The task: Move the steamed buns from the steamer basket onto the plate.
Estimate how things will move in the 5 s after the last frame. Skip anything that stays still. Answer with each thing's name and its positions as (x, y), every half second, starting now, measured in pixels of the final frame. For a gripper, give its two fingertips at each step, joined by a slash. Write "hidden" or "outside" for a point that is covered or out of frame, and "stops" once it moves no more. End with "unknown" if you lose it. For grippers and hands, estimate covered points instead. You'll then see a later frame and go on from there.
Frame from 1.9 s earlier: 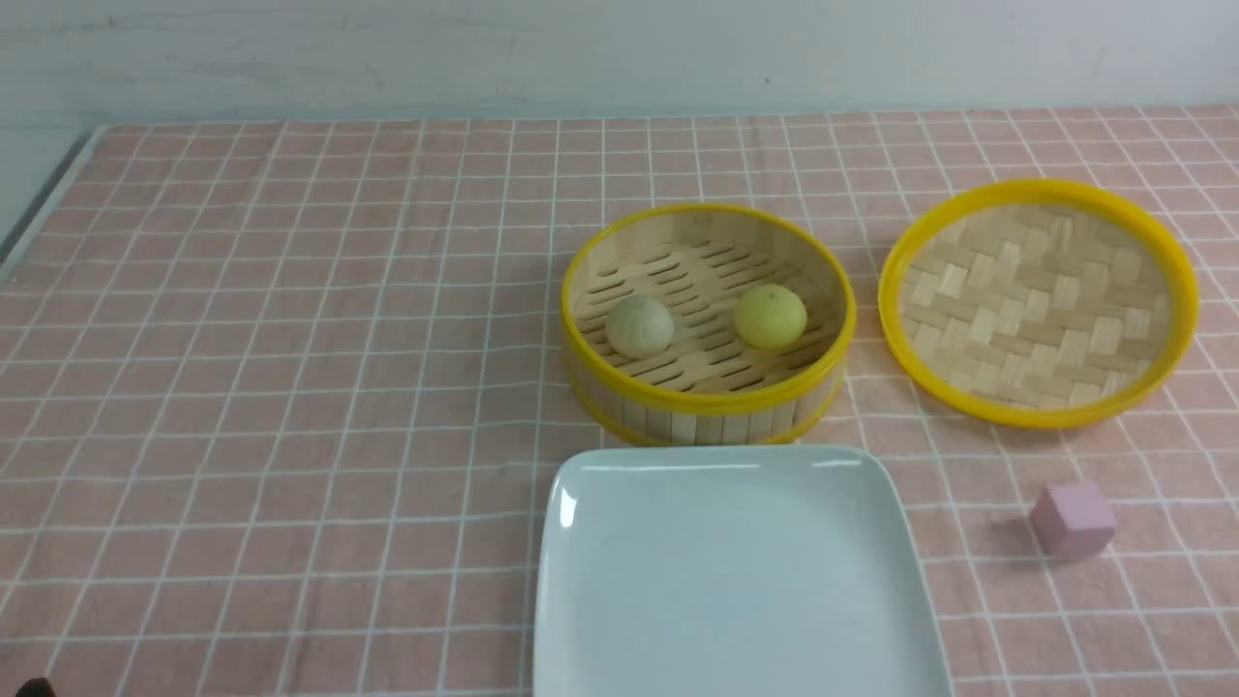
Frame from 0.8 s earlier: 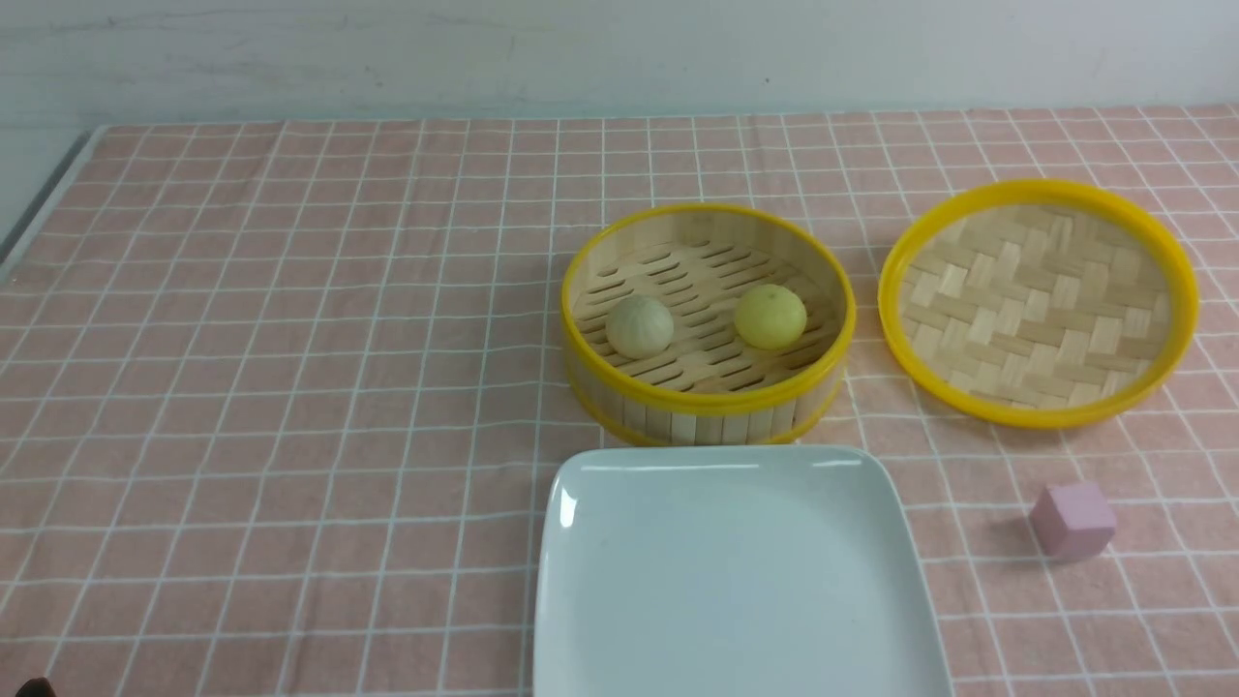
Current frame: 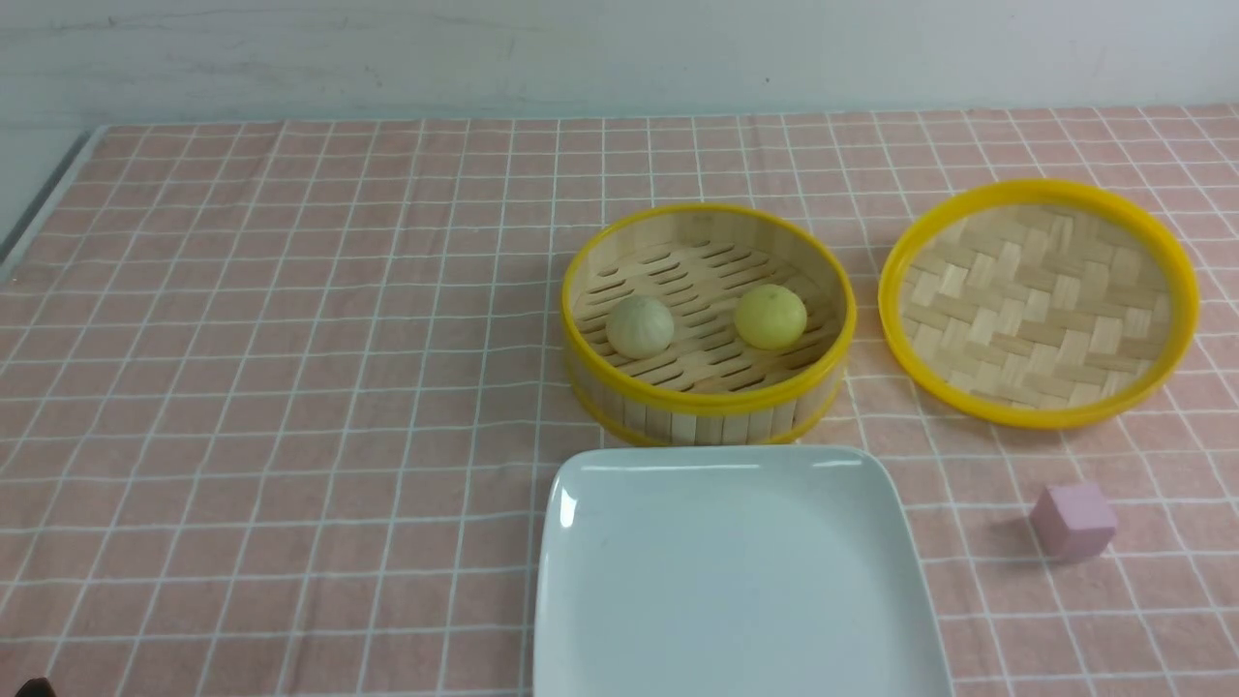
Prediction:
robot's left gripper: outside outside outside outside/(14, 685) outside outside outside (100, 457)/(175, 469) (175, 435)/(236, 457) (201, 467)/(261, 492) (199, 464)/(259, 488)
robot's right gripper: outside outside outside outside outside outside outside (1200, 220)/(1225, 193) (984, 154)/(1001, 130) (797, 270)/(826, 236) (751, 308)/(779, 275)

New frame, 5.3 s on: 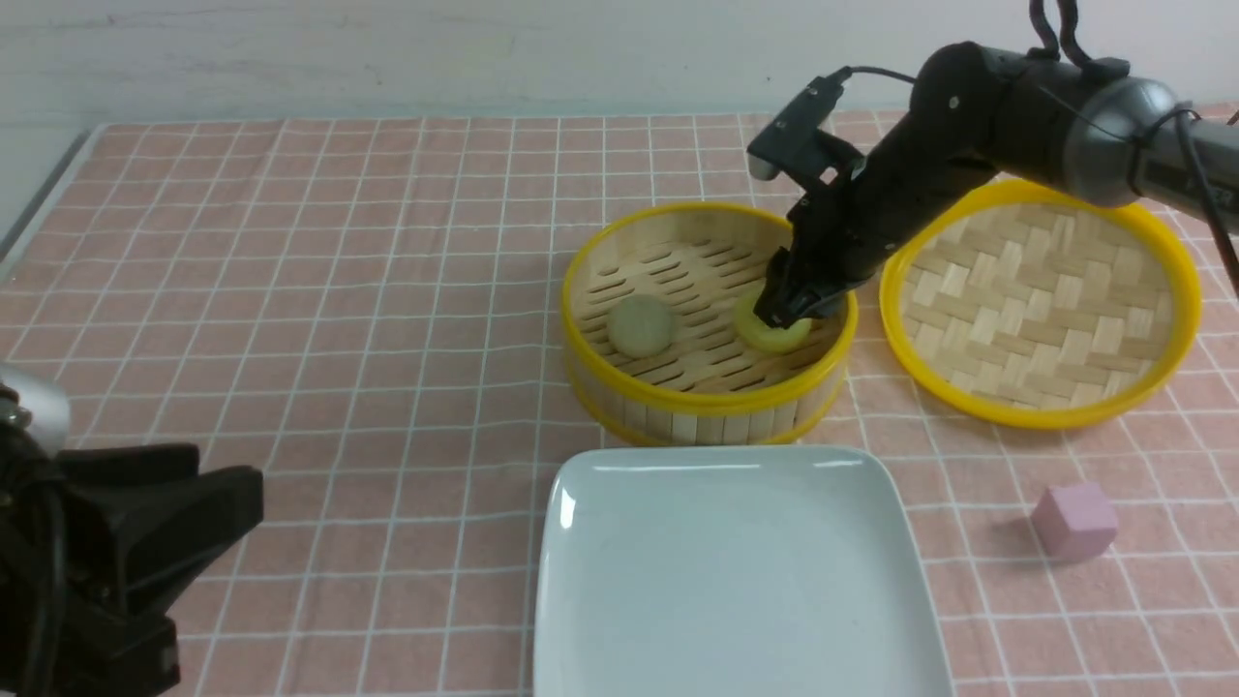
yellow steamed bun: (772, 319) (810, 205) (838, 146) (826, 306) (814, 466) (815, 501) stops
robot's left gripper: (195, 466)/(255, 491) (192, 464)/(252, 490) (168, 427)/(231, 450) (171, 433)/(234, 456) (184, 452)/(245, 477) (199, 477)/(259, 504) (201, 479)/(260, 505) (316, 349)/(362, 371) (465, 262)/(502, 283) (604, 267)/(641, 285) (582, 274)/(623, 301)
robot's right gripper: (753, 316)/(771, 296) (778, 129)/(779, 127) (842, 122)/(844, 121) (854, 471)/(855, 470) (799, 483)/(800, 481) (782, 497)/(812, 453) (885, 137)/(955, 70) (1182, 15)/outside outside outside outside

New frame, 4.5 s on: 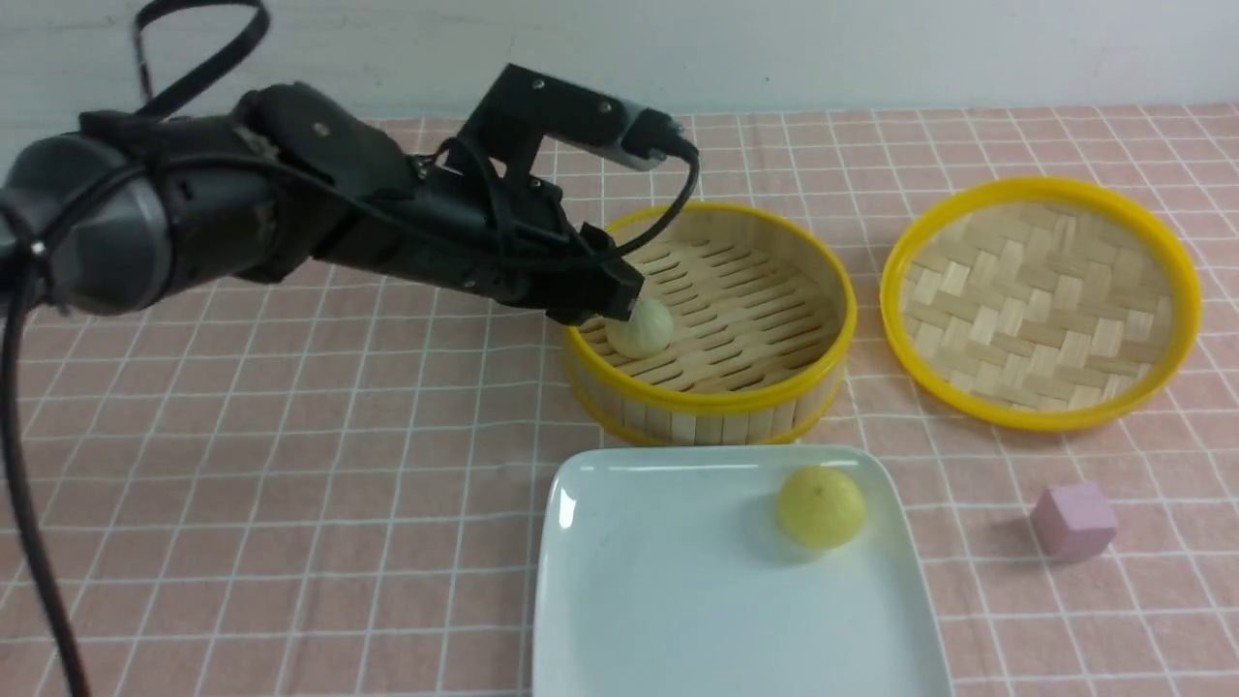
white steamed bun: (641, 325) (641, 325) hidden hidden (629, 237) (566, 283) (599, 475) (618, 505) (627, 528) (619, 537) (620, 555)
robot's left gripper: (601, 273)/(638, 291) (582, 275)/(624, 302) (640, 291)/(683, 325) (643, 312)/(668, 332) (639, 158)/(643, 161) (562, 297)/(566, 299) (606, 484)/(609, 486) (644, 501)/(648, 503) (621, 511)/(628, 517) (585, 427)/(642, 463) (465, 41)/(545, 68)

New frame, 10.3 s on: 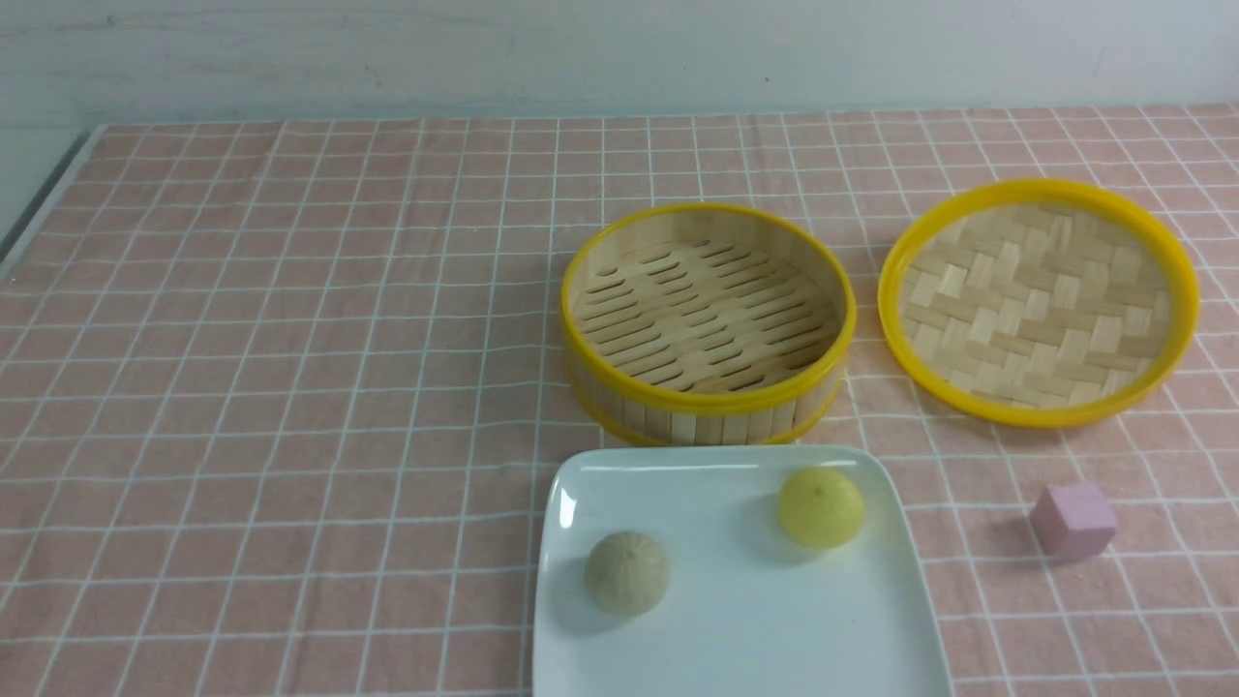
robot's left gripper: outside (307, 27)/(396, 59) (28, 382)/(123, 383) outside outside outside outside stops

